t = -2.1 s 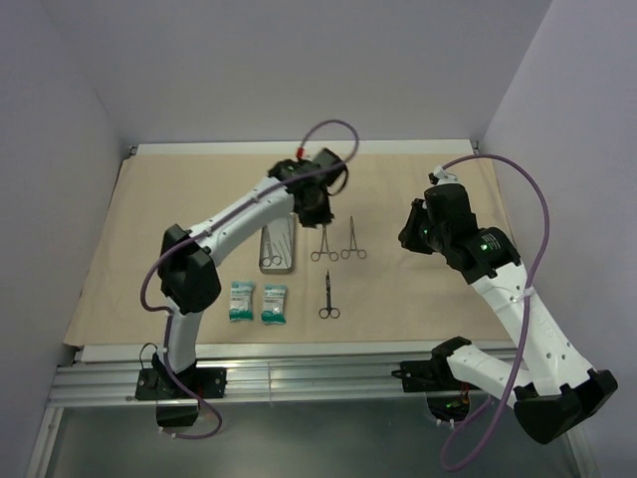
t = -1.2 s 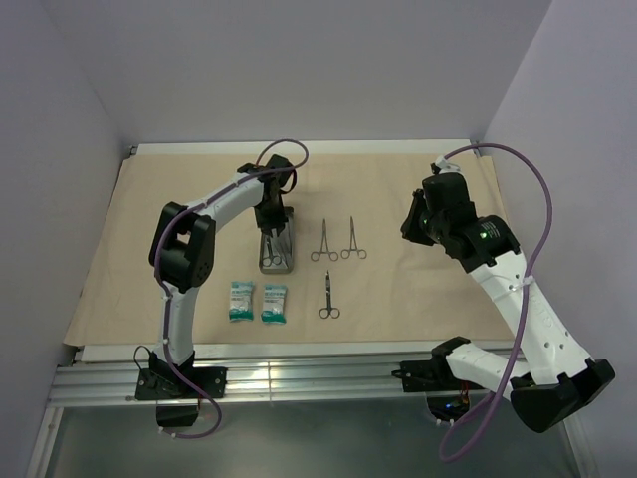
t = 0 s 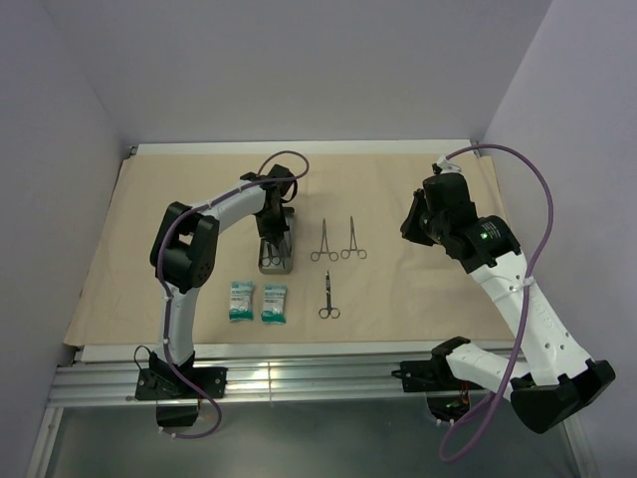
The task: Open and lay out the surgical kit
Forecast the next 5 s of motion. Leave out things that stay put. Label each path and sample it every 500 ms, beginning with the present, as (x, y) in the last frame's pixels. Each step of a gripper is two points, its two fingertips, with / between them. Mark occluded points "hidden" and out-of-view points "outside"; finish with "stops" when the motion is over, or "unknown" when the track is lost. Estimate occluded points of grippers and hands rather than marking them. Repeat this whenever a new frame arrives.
steel tweezers: (282, 250) (278, 247) (300, 243) (318, 242) (321, 246) (328, 250) (362, 267) (394, 288) (406, 294) stops
robot's left gripper: (277, 245)/(277, 245) (276, 238)/(276, 238) (291, 216)/(291, 216) (317, 228)/(317, 228) (318, 228)/(318, 228) (317, 228)/(320, 227) (308, 218)/(316, 215) (295, 232)/(302, 230) (296, 229)/(302, 227) stops
robot's right gripper: (404, 227)/(407, 228) (402, 229)/(405, 230) (371, 231)/(381, 233) (325, 231)/(337, 232) (318, 234)/(329, 235) (321, 236)/(321, 236) (352, 254)/(352, 254) (396, 281)/(396, 281) (411, 287)/(413, 287) (401, 283)/(406, 283) (417, 281)/(417, 281)

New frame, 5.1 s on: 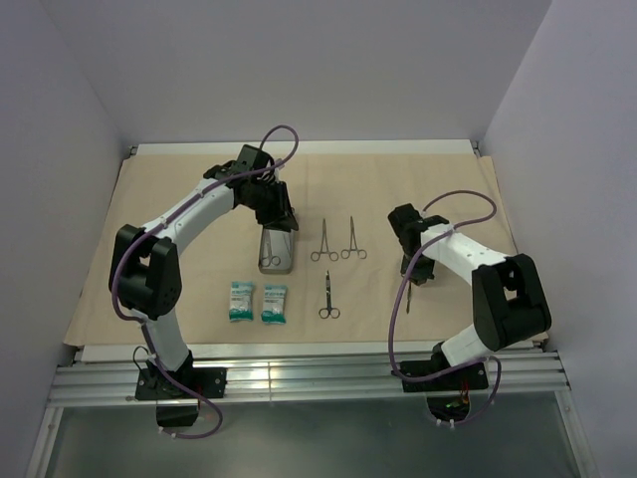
steel tweezers: (287, 245) (287, 245) (287, 245) (287, 245) (287, 245) (287, 245) (286, 246) (281, 247) (280, 235) (334, 258) (373, 281)
robot's left gripper: (291, 230)/(298, 227) (289, 230)/(296, 228) (289, 231)/(296, 229) (277, 230)/(284, 228) (271, 239)/(278, 238) (284, 236)/(290, 235) (281, 241)/(285, 241) (281, 240)/(281, 240) (269, 221)/(269, 221) (336, 247)/(336, 247) (372, 271)/(372, 271)
robot's right gripper: (419, 283)/(419, 283) (414, 284)/(414, 284) (408, 283)/(408, 283) (408, 264)/(408, 264) (408, 245)/(408, 246) (411, 248)/(411, 248) (415, 249)/(415, 249) (415, 247)/(416, 247) (414, 243)/(415, 244) (417, 247)/(418, 247) (425, 254)/(427, 254)

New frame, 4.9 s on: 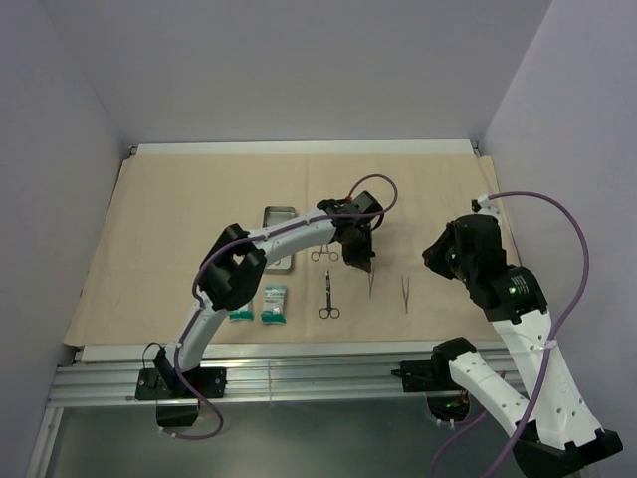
steel tweezers: (371, 280) (387, 290) (390, 294) stops
robot's left gripper: (370, 270)/(370, 270) (387, 279)/(387, 279) (386, 286)/(386, 286) (386, 284)/(386, 284) (379, 288)/(393, 286) (357, 262)/(389, 255) (250, 211)/(276, 195) (191, 246)/(212, 227) (187, 255)/(208, 236) stops
robot's right gripper: (425, 252)/(426, 253) (425, 258)/(427, 259) (427, 264)/(428, 265) (426, 265)/(428, 266) (424, 268)/(426, 268) (414, 268)/(416, 269) (399, 284)/(399, 284) (396, 289)/(397, 290) stops

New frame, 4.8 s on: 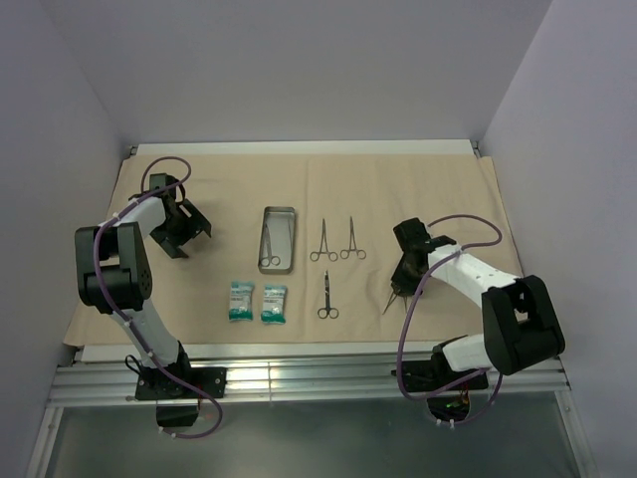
robot's left gripper: (186, 255)/(208, 236) (186, 255)/(207, 236) (186, 255)/(207, 236) (185, 255)/(207, 237) (185, 255)/(207, 237) (185, 255)/(206, 237) (182, 256)/(204, 237) (176, 257)/(197, 237) (170, 258)/(189, 237) (180, 249)/(196, 234) (257, 223)/(263, 221)
robot's right gripper: (397, 291)/(399, 292) (399, 294)/(399, 294) (398, 290)/(398, 290) (397, 293)/(397, 293) (394, 290)/(395, 290) (398, 265)/(400, 265) (428, 264)/(428, 264) (450, 259)/(450, 259) (471, 260)/(471, 260) (457, 235)/(457, 235) (409, 228)/(409, 228)

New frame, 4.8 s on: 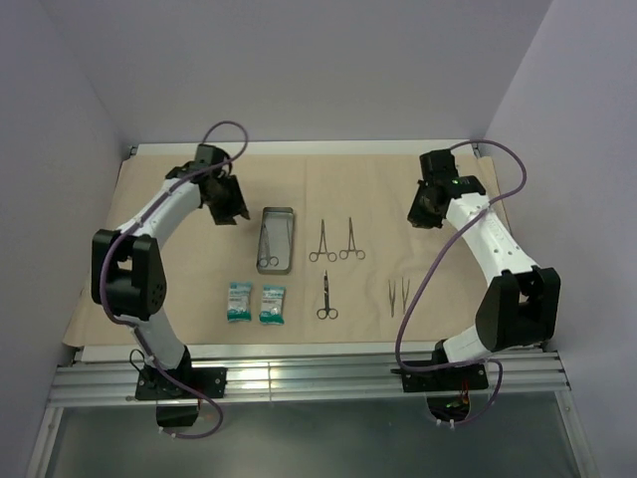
robot's left gripper: (236, 222)/(248, 217) (272, 214)/(276, 213) (280, 222)/(284, 222) (282, 225)/(287, 225) (284, 229)/(289, 228) (283, 228)/(288, 227) (285, 229)/(289, 228) (283, 231)/(288, 231) (277, 232)/(281, 232) (284, 225)/(289, 224) (286, 225)/(290, 224)
robot's right gripper: (416, 224)/(416, 224) (414, 234)/(414, 234) (420, 238)/(420, 238) stops

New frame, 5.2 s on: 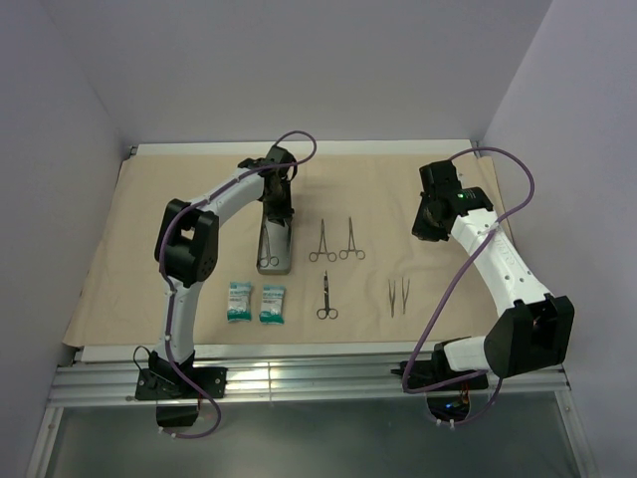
thin steel tweezers: (289, 238) (289, 238) (286, 239) (284, 239) (284, 239) (282, 240) (281, 236) (288, 226) (342, 268) (374, 293) (382, 295)
robot's left gripper: (286, 225)/(290, 225) (285, 230)/(289, 229) (275, 231)/(279, 231) (278, 225)/(282, 224) (280, 225)/(285, 224) (282, 231)/(284, 230) (282, 229)/(282, 229) (278, 211)/(278, 211) (354, 257)/(354, 257) (371, 276)/(371, 276) (379, 279)/(379, 279)
robot's right gripper: (422, 237)/(422, 237) (420, 237)/(420, 237) (420, 238)/(420, 238) (419, 239)/(419, 239) (419, 239)/(419, 239) (419, 239)/(419, 239) (419, 236)/(419, 236) (424, 233)/(424, 233) (428, 242)/(428, 242) (437, 262)/(437, 262) (439, 269)/(439, 269)

